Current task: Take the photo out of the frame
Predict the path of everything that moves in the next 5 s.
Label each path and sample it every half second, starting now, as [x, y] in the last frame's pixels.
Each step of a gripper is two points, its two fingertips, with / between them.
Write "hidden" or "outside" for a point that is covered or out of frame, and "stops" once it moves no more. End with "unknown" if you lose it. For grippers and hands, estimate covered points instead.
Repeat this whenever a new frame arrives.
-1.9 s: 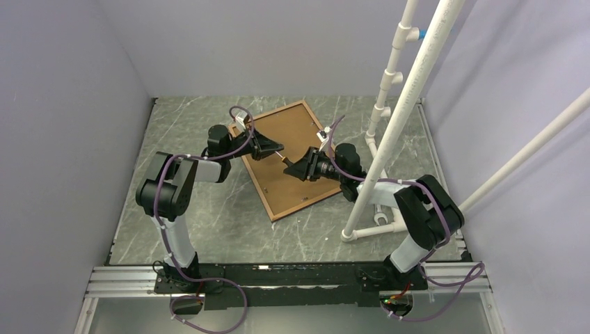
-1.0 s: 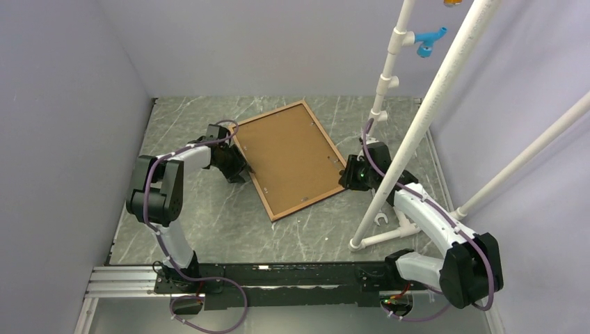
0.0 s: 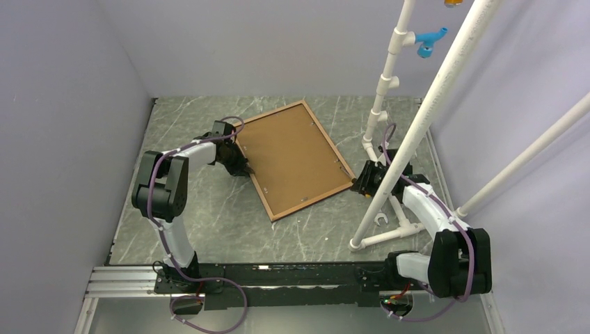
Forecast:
blue wooden picture frame: [289, 158] [289, 158] [289, 158] [290, 153] [291, 152] [299, 154] [304, 158] stops
brown backing board: [289, 158] [289, 158] [289, 158] [290, 153] [291, 152] [299, 154] [304, 158] stops
black and orange screwdriver: [354, 181] [353, 180] [349, 179] [345, 172] [343, 163] [344, 153] [340, 147] [339, 144] [336, 140] [333, 140] [342, 146]
robot's left gripper: [252, 173]/[252, 173] [252, 174]/[252, 173] [252, 173]/[253, 173] [253, 169]/[254, 169] [253, 167]/[254, 167] [258, 166]/[259, 166] stops
robot's right gripper: [352, 188]/[359, 191] [350, 188]/[356, 191] [346, 190]/[352, 192] [339, 184]/[346, 186] [337, 176]/[343, 176] [340, 167]/[346, 168] [337, 160]/[344, 162] [336, 157]/[343, 159] [333, 153]/[339, 154] [329, 152]/[335, 152] [333, 144]/[340, 145]

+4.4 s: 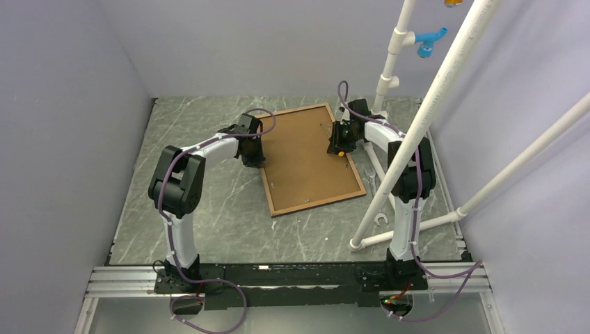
blue wooden picture frame: [304, 158] [303, 159] [301, 160] [300, 161] [300, 161] [300, 161] [300, 161] [300, 161] [306, 161] [280, 172] [276, 180]
brown backing board: [304, 158] [303, 159] [301, 160] [300, 161] [300, 161] [300, 161] [300, 161] [300, 161] [306, 161] [280, 172] [276, 180]
black and orange screwdriver: [332, 139] [341, 145] [350, 151] [359, 157] [360, 150] [360, 147] [358, 147] [357, 147] [356, 148] [355, 148] [346, 168]
robot's left gripper: [263, 167]/[263, 167] [263, 167]/[263, 167] [252, 164]/[258, 165] [231, 161]/[252, 160] [259, 212]/[274, 197] [287, 221]/[297, 204] [287, 215]/[295, 201] [285, 217]/[292, 206] [281, 210]/[284, 204] [231, 210]/[234, 207] [214, 198]/[219, 198]
robot's right gripper: [329, 152]/[335, 153] [333, 141]/[339, 142] [340, 156]/[346, 157] [352, 166]/[359, 167] [354, 161]/[361, 163] [354, 160]/[361, 161] [352, 160]/[358, 162] [351, 160]/[357, 161] [350, 161]/[357, 162] [349, 162]/[355, 164] [340, 170]/[346, 171]

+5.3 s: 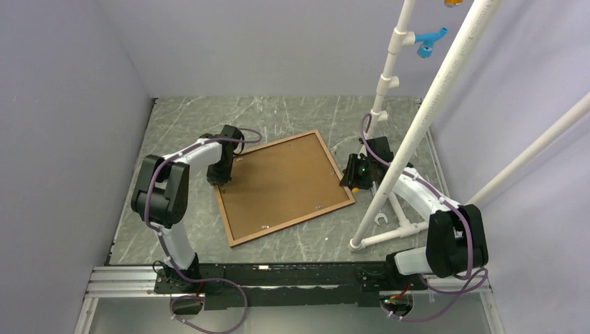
black and orange screwdriver: [346, 172] [350, 183] [351, 187] [348, 189] [357, 178] [366, 169] [365, 174] [364, 179] stops
robot's left gripper: [214, 184]/[218, 185] [212, 183]/[222, 183] [219, 183]/[220, 183] [219, 182]/[220, 182] [219, 182]/[220, 182] [219, 181]/[220, 181] [218, 179]/[219, 179] [218, 179]/[219, 179] [210, 176]/[221, 175] [227, 164]/[245, 167] [260, 195]/[277, 206]
robot's right gripper: [342, 184]/[348, 185] [346, 202]/[353, 203] [348, 205]/[355, 206] [345, 204]/[352, 205] [338, 199]/[345, 200] [363, 177]/[370, 178] [359, 190]/[366, 190] [361, 191]/[370, 192] [356, 185]/[371, 187] [337, 179]/[349, 179] [340, 185]/[347, 186]

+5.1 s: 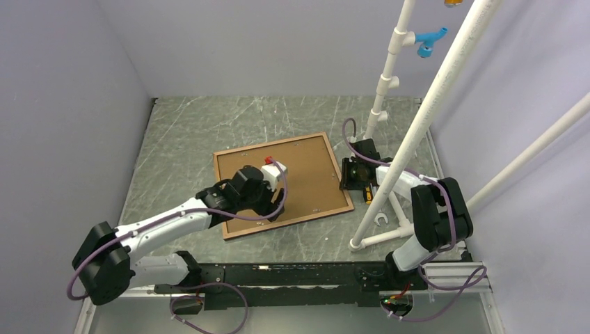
blue wooden picture frame: [280, 184] [280, 179] [278, 175] [278, 175] [275, 172] [269, 165] [255, 146] [237, 125] [242, 123] [265, 147] [294, 159]
printed photo with balloons: hidden hidden hidden hidden hidden hidden hidden [239, 127] [243, 124] [265, 147] [294, 159]
brown backing board: [280, 184] [280, 179] [278, 175] [278, 175] [275, 172] [269, 165] [266, 156] hidden hidden hidden hidden
robot's left gripper: [268, 197]/[284, 209] [287, 203]/[301, 225] [290, 198]/[298, 221] [286, 190]/[290, 205] [283, 190]/[285, 197] [275, 178]/[277, 183] [265, 138]/[269, 142] [226, 112]/[232, 113] [226, 105]/[231, 103] [243, 130]/[245, 127] [270, 142]/[271, 139]
robot's right gripper: [341, 187]/[347, 187] [344, 188]/[345, 188] [342, 185]/[343, 185] [341, 187]/[342, 187] [339, 183]/[340, 183] [349, 145]/[367, 152] [359, 146]/[378, 154] [357, 153]/[375, 162] [355, 156]/[373, 164] [353, 159]/[372, 167] [354, 161]/[372, 169]

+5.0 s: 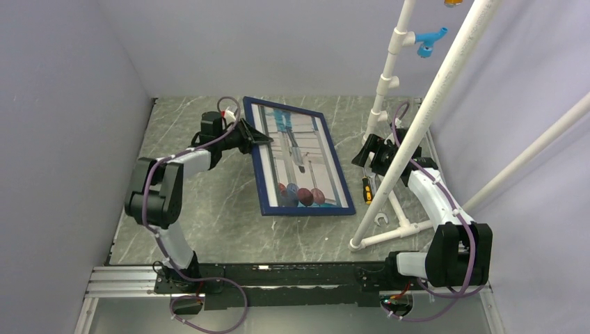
blue wooden picture frame: [297, 160] [305, 163] [309, 167] [309, 170] [309, 170] [309, 170] [299, 170] [289, 170] [278, 171] [269, 173] [265, 175]
printed photo with balloons: [297, 160] [305, 163] [308, 167] stops
robot's left gripper: [271, 142]/[272, 139] [278, 151]/[279, 148] [276, 163]/[285, 152] [259, 166]/[279, 160] [257, 170]/[276, 168] [257, 145]/[278, 145] [244, 144]/[266, 146] [253, 150]/[273, 150] [284, 147]/[295, 138] [301, 145]/[314, 136] [306, 147]/[311, 144]
robot's right gripper: [354, 161]/[372, 169] [353, 163]/[372, 171] [352, 164]/[371, 172] [349, 170]/[366, 176] [348, 167]/[360, 169] [350, 168]/[355, 169] [350, 164]/[354, 164] [337, 159]/[342, 158] [319, 165]/[323, 165] [310, 165]/[314, 165] [307, 165]/[311, 164]

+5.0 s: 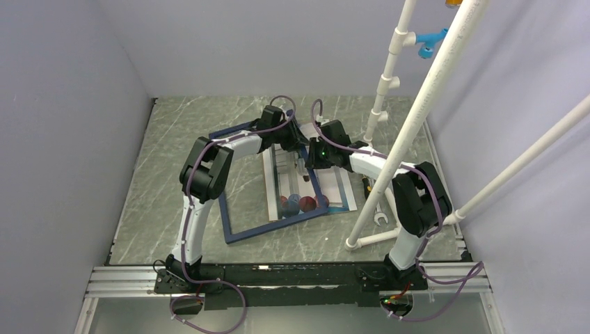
blue wooden picture frame: [265, 175] [230, 174] [201, 178] [195, 183] stops
robot's left gripper: [306, 147]/[310, 144] [278, 161]/[283, 159] [247, 162]/[251, 161] [239, 162]/[251, 157] [249, 153]/[262, 149] [271, 170]/[282, 168] [266, 169]/[277, 167] stops
robot's right gripper: [307, 165]/[311, 165] [322, 149]/[338, 151] [328, 156]/[344, 159] [329, 160]/[345, 162] [342, 168]/[355, 172] [341, 168]/[352, 173] [338, 165]/[349, 170] [336, 162]/[346, 167] [338, 159]/[342, 162] [338, 163]/[344, 168] [339, 163]/[342, 166]

